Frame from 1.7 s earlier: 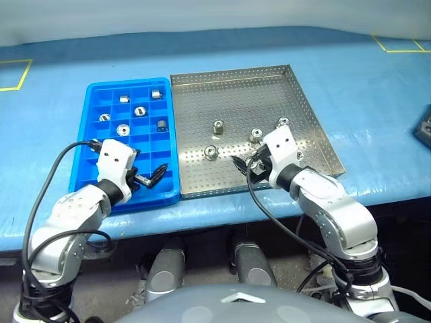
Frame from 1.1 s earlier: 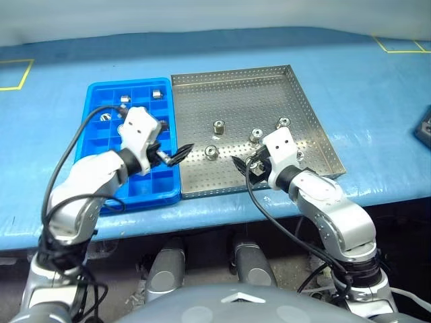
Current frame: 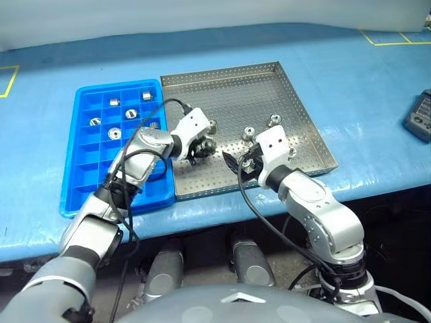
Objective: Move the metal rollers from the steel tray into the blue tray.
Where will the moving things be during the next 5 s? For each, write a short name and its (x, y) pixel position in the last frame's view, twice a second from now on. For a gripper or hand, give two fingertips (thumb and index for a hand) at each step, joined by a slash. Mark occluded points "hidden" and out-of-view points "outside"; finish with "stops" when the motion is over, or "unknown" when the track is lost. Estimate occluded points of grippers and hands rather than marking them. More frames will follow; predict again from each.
metal roller: (207, 146) (130, 139) hidden hidden (79, 159) (86, 155) hidden (106, 143) (98, 148) (90, 152) hidden
metal roller: (211, 127) (219, 128) (219, 127) hidden hidden hidden (107, 144) hidden hidden (113, 172) hidden
metal roller: (249, 134) (257, 136) (256, 135) (249, 134) (241, 132) hidden (259, 136) (264, 138) (257, 136) (241, 134) (194, 137)
metal roller: (245, 162) hidden (251, 163) (245, 161) (238, 159) hidden (254, 164) (259, 166) hidden (247, 162) (248, 162)
metal roller: (288, 153) (295, 157) (295, 157) (289, 154) (281, 149) (285, 152) (297, 158) (302, 161) (296, 157) (290, 154) (291, 154)
metal roller: (275, 121) (283, 124) (283, 125) (275, 122) (266, 118) (271, 120) (286, 126) (291, 127) (284, 124) (276, 122) (277, 122)
left gripper: (204, 139)/(213, 148) (123, 136)/(137, 138) (92, 139)/(116, 137) (145, 131)/(169, 132) (202, 121)/(219, 124) (151, 122)/(168, 121) (101, 138)/(118, 134) (112, 153)/(130, 151) (138, 125)/(169, 126) (194, 116)/(225, 125) (162, 124)/(187, 129)
right gripper: (222, 151)/(251, 139) (198, 146)/(226, 129) (187, 156)/(212, 136) (198, 160)/(224, 142) (210, 160)/(238, 146) (200, 155)/(226, 138) (186, 155)/(211, 136) (183, 158)/(207, 137) (200, 160)/(226, 142) (219, 165)/(248, 150) (206, 161)/(232, 145)

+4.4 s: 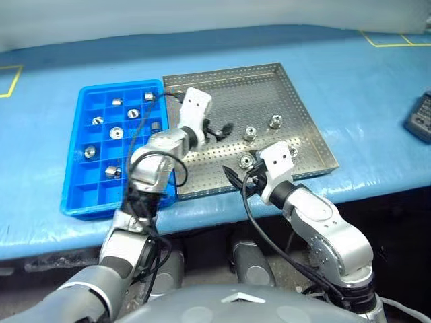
metal roller: (90, 152) hidden hidden hidden (109, 141) (101, 145) (94, 148) (99, 146) (106, 143) (108, 142) (102, 145)
metal roller: (113, 172) hidden hidden hidden (129, 163) (122, 166) (117, 169) hidden (127, 164) (127, 164) hidden
metal roller: (250, 134) (203, 137) (157, 139) (113, 152) hidden (91, 195) (90, 196) (94, 193) hidden hidden (95, 193)
metal roller: (246, 162) (248, 162) (249, 162) (253, 163) (262, 166) (256, 164) (249, 161) (201, 138) (175, 140) (172, 158) (164, 161)
metal roller: (290, 153) (291, 154) (291, 155) (296, 157) (305, 162) (300, 159) (293, 156) (299, 159) (305, 163) (305, 164) (300, 161)
metal roller: (275, 122) (277, 122) (278, 122) (284, 124) (295, 128) (288, 126) hidden (292, 128) (294, 129) (295, 129) (289, 127)
left gripper: (201, 114)/(232, 124) (168, 122)/(194, 128) (136, 130)/(156, 132) (104, 146)/(120, 144) (87, 163)/(114, 157) (142, 161)/(173, 170) (185, 160)/(212, 179) (154, 157)/(186, 169) (125, 160)/(160, 165) (126, 158)/(160, 163) (148, 150)/(180, 158)
right gripper: (222, 166)/(251, 151) (209, 162)/(235, 146) (195, 159)/(220, 141) (181, 158)/(204, 138) (191, 159)/(216, 142) (225, 159)/(251, 151) (241, 161)/(260, 156) (196, 141)/(208, 133) (169, 144)/(181, 135) (166, 161)/(179, 152) (183, 155)/(205, 142)
hand on the right: outside outside outside outside outside (418, 184)/(414, 177) (323, 161)/(314, 154) (268, 117)/(260, 110) (357, 202)/(353, 197) outside outside

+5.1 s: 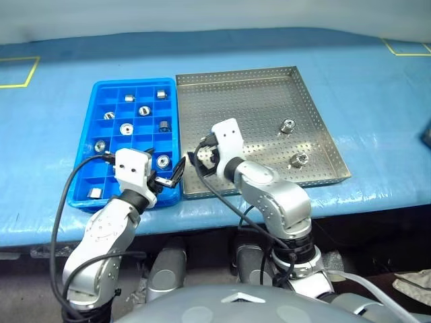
metal roller: (100, 146) (88, 154) (89, 153) (90, 153) (92, 151) (96, 149) (101, 146) (117, 139) (132, 131) (126, 134) (101, 144)
metal roller: hidden (110, 175) (111, 174) (112, 173) (113, 172) (117, 170) (121, 168) (134, 161) (147, 155) (147, 155) hidden
metal roller: (95, 193) (84, 203) (86, 201) (87, 201) (88, 199) (92, 197) (96, 193) (108, 184) (120, 174) (116, 178) (95, 192)
metal roller: (163, 161) hidden hidden hidden (160, 166) (163, 165) (167, 164) (179, 162) (191, 159) (186, 160) (166, 164)
metal roller: (299, 160) hidden hidden (230, 129) hidden hidden hidden hidden (172, 137) (167, 139) (145, 146)
metal roller: (288, 126) (275, 122) (276, 122) hidden (280, 124) (284, 125) (289, 127) (305, 134) (321, 141) (323, 141) hidden
left gripper: (153, 148)/(185, 157) (167, 140)/(198, 150) (169, 146)/(199, 155) (166, 145)/(196, 155) (161, 143)/(191, 152) (157, 145)/(188, 153) (149, 149)/(181, 155) (118, 162)/(153, 161) (88, 175)/(125, 168) (108, 154)/(145, 150) (134, 144)/(167, 145)
right gripper: (188, 153)/(212, 139) (255, 143)/(290, 143) (262, 145)/(296, 146) (253, 145)/(287, 145) (223, 126)/(255, 126) (223, 123)/(247, 123) (223, 127)/(239, 126) (194, 134)/(209, 129) (166, 140)/(179, 132) (181, 113)/(206, 105) (259, 111)/(290, 114)
hand on the right: outside (408, 161)/(397, 155) (315, 151)/(305, 139) (246, 140)/(236, 114) outside outside outside outside outside (228, 64)/(228, 56) (144, 142)/(137, 136)

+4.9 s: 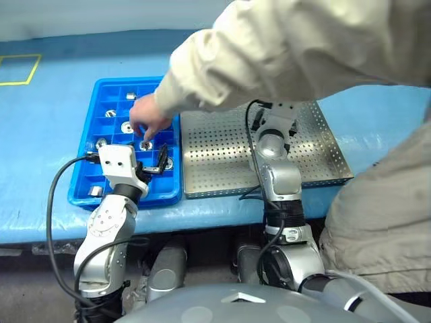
metal roller: (102, 144) (97, 146) (99, 145) (101, 144) (114, 137) (121, 135) (103, 145) (92, 150) (94, 148) (100, 145) (108, 141)
metal roller: hidden hidden hidden (122, 166) (132, 160) (139, 157) (123, 166) (113, 170) (113, 136) (194, 42) (244, 99)
metal roller: (96, 191) (92, 194) hidden hidden (114, 178) (113, 179) (97, 191) (89, 197) (91, 195) (96, 191) (102, 186)
metal roller: (146, 145) (143, 147) (205, 127) (268, 106) (284, 127) (291, 131) hidden hidden hidden (198, 115) (185, 118)
metal roller: hidden hidden hidden hidden (158, 173) (157, 176) hidden hidden (137, 185) hidden hidden
white round remote controller: hidden (7, 225) hidden hidden hidden hidden hidden hidden (7, 253) hidden hidden
left gripper: (132, 143)/(166, 144) (140, 147)/(172, 151) (130, 151)/(164, 153) (120, 155)/(155, 156) (94, 178)/(133, 177) (98, 167)/(138, 170) (149, 145)/(182, 157) (180, 147)/(210, 162) (175, 153)/(205, 165) (153, 153)/(185, 162) (145, 163)/(178, 169)
right gripper: (259, 111)/(290, 113) (259, 109)/(291, 116) (247, 107)/(271, 111) (234, 105)/(252, 106) (174, 145)/(189, 140) (150, 177)/(171, 166) (210, 138)/(240, 135) (255, 116)/(279, 120) (241, 117)/(256, 118) (193, 117)/(206, 110) (179, 122)/(192, 114)
hand on the right: (145, 141)/(138, 135) (139, 147)/(134, 142) (205, 126)/(200, 120) (270, 104)/(267, 99) (339, 187)/(333, 176) (390, 258)/(387, 247) (405, 242)/(398, 239) (266, 191)/(252, 190) (114, 132)/(105, 125) (180, 28)/(185, 15) outside
hand on the left: outside (0, 232)/(37, 211) outside outside outside outside outside outside (1, 259)/(32, 245) outside outside

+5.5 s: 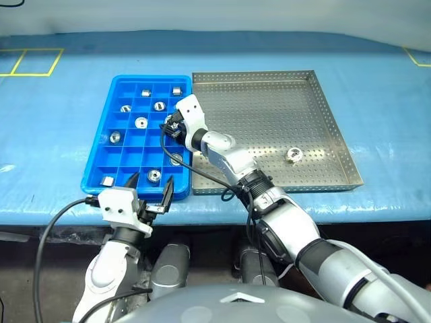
metal roller: (115, 137) (125, 133) (133, 130) (140, 127) (114, 138) (102, 144) (101, 145) (100, 145) hidden hidden hidden
metal roller: (294, 155) (305, 160) (311, 162) (318, 165) hidden (275, 109) hidden hidden hidden hidden hidden
metal roller: (108, 181) (116, 176) (122, 173) (129, 169) (107, 183) (97, 190) (96, 190) (95, 191) hidden hidden hidden
metal roller: (176, 159) (184, 158) (190, 157) (197, 155) (176, 160) (167, 162) stops
metal roller: (171, 122) (171, 125) (174, 129) (176, 133) (153, 140) (142, 143) stops
metal roller: (154, 176) (162, 173) (167, 171) (173, 169) hidden hidden hidden hidden hidden hidden hidden
white round remote controller: hidden hidden hidden hidden hidden hidden (1, 186) (43, 172) (79, 164) (80, 158) (80, 159)
left gripper: (137, 173)/(172, 176) (136, 172)/(171, 175) (142, 167)/(176, 171) (148, 162)/(182, 168) (161, 155)/(193, 165) (166, 153)/(197, 165) (166, 154)/(197, 165) (166, 156)/(197, 166) (168, 158)/(199, 168) stops
right gripper: (165, 126)/(178, 117) (183, 112)/(202, 107) (209, 95)/(235, 94) (234, 78)/(267, 82) (265, 117)/(300, 125) (271, 130)/(306, 138) (259, 107)/(293, 113) (261, 102)/(293, 110) (267, 108)/(298, 120) (266, 109)/(297, 122) (266, 114)/(286, 121)
hand on the right: outside outside outside outside (306, 141)/(300, 133) (311, 125)/(309, 113) outside outside outside outside outside
hand on the left: outside outside outside outside outside outside (0, 192)/(20, 180) (55, 171)/(76, 168) (98, 162)/(112, 166) (98, 154)/(111, 161) (97, 155)/(113, 160)

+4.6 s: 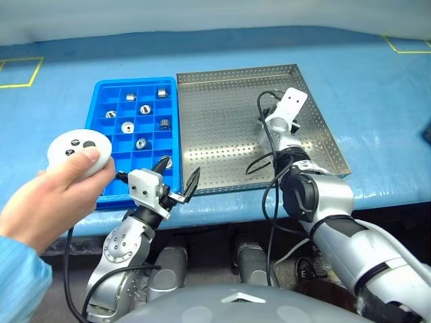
metal roller: hidden hidden (100, 145) (102, 144) (101, 144) (100, 145) (100, 145) (103, 143) (104, 143) (124, 133) (163, 120)
metal roller: hidden hidden (273, 96) (239, 105) (226, 109) (230, 128) (232, 133) (230, 135) (224, 132) (165, 146) (154, 152)
metal roller: hidden hidden hidden (98, 189) (96, 191) (96, 191) (96, 191) (98, 189) (99, 188) (115, 176) hidden
metal roller: (166, 162) (167, 162) (165, 162) (166, 162) (165, 162) (165, 162) (165, 162) (167, 161) (168, 161) hidden (224, 155)
metal roller: (141, 144) (142, 144) (140, 144) (142, 143) (140, 144) (140, 144) (140, 144) (142, 143) (143, 143) hidden (207, 130)
white round remote controller: (79, 156) (78, 161) (67, 172) hidden hidden hidden hidden hidden hidden hidden hidden
left gripper: (169, 157)/(200, 167) (170, 157)/(201, 166) (171, 157)/(202, 167) (169, 157)/(200, 166) (168, 156)/(199, 166) (169, 155)/(199, 164) (167, 154)/(198, 164) (167, 155)/(197, 164) (162, 157)/(193, 166) (108, 178)/(146, 176) (100, 181)/(140, 176)
right gripper: (265, 109)/(296, 122) (266, 113)/(287, 121) (265, 112)/(294, 123) (250, 106)/(281, 118) (255, 101)/(287, 112) (258, 101)/(291, 111) (234, 112)/(266, 116) (223, 127)/(251, 128) (217, 130)/(235, 128) (159, 147)/(173, 140) (147, 155)/(161, 147)
hand on the right: outside outside (281, 102)/(272, 92) (245, 109)/(232, 107) (227, 120)/(218, 118) (234, 125)/(218, 125) (345, 141)/(347, 133) outside outside outside outside
hand on the left: (96, 152)/(110, 159) (95, 158)/(111, 162) (85, 169)/(102, 172) outside outside outside outside outside outside outside outside

